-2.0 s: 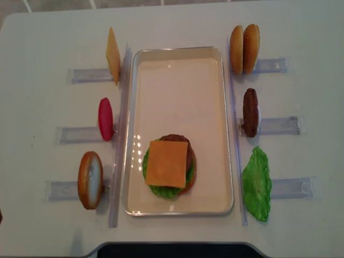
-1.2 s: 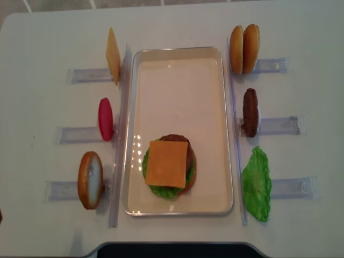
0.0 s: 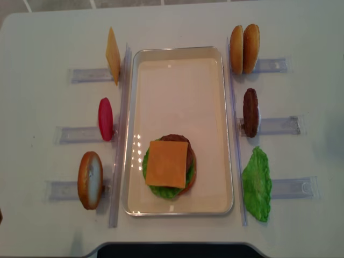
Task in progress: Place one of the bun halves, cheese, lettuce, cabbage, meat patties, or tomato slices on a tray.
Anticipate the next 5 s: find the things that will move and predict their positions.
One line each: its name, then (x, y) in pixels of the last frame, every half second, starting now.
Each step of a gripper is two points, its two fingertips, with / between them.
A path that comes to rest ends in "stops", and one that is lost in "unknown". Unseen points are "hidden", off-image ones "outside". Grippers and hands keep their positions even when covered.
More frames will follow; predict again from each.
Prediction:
black robot gripper: outside outside outside (317, 8)/(341, 4) (313, 6)/(337, 5) (277, 9)/(301, 10) (250, 10)/(274, 11) (234, 11)/(257, 12) (229, 21)/(251, 22) (227, 32)/(247, 33) (225, 39)/(246, 39)

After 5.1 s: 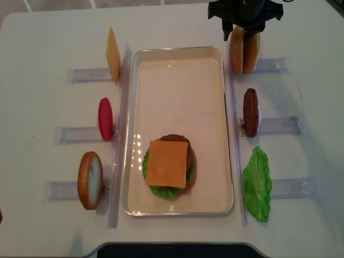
sesame top bun half: (237, 49) (237, 49) (238, 49) (238, 47) (238, 37) (235, 20) (233, 5) (239, 16) (249, 44) (217, 94) (193, 114)
black robot gripper: (225, 40)/(246, 40) (229, 42)/(246, 41) (231, 44)/(245, 42) (232, 42)/(246, 39) (233, 39)/(247, 37) outside outside (233, 5)/(246, 4) (245, 30)/(260, 30) (217, 84)/(233, 85) (191, 106)/(207, 109)

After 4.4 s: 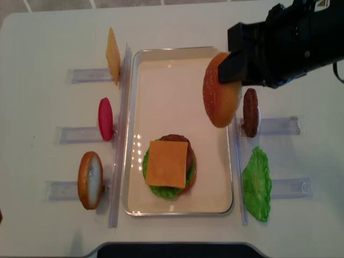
sesame top bun half: (222, 90) (198, 110) (174, 131) (171, 140) (158, 145) (159, 153) (162, 148) (159, 149) (159, 152) stops
black robot gripper: (222, 79)/(238, 81) (196, 102)/(212, 104) (171, 124)/(186, 127) (168, 130)/(182, 133) (156, 137)/(170, 140) (156, 144)/(171, 146) (159, 139)/(174, 141) (157, 140)/(172, 142) (157, 143)/(172, 145) stops

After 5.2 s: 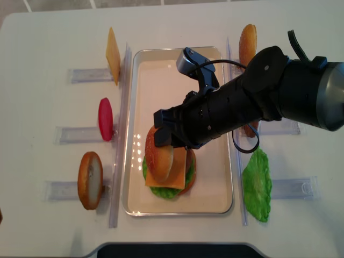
sesame top bun half: (160, 153) (162, 154) (165, 154) (167, 155) (170, 156) stops
black robot gripper: (157, 143)/(173, 145) (159, 145)/(174, 146) (161, 147)/(176, 148) (163, 148)/(178, 149) (169, 149)/(183, 150) (175, 143)/(188, 145) (181, 134)/(193, 136) (193, 119)/(203, 119) (226, 93)/(241, 92) (278, 66)/(308, 64) (319, 64)/(343, 64)

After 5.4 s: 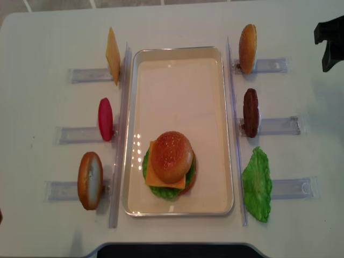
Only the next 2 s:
black robot gripper: (325, 71)/(343, 72) (343, 127)/(343, 129) outside outside outside

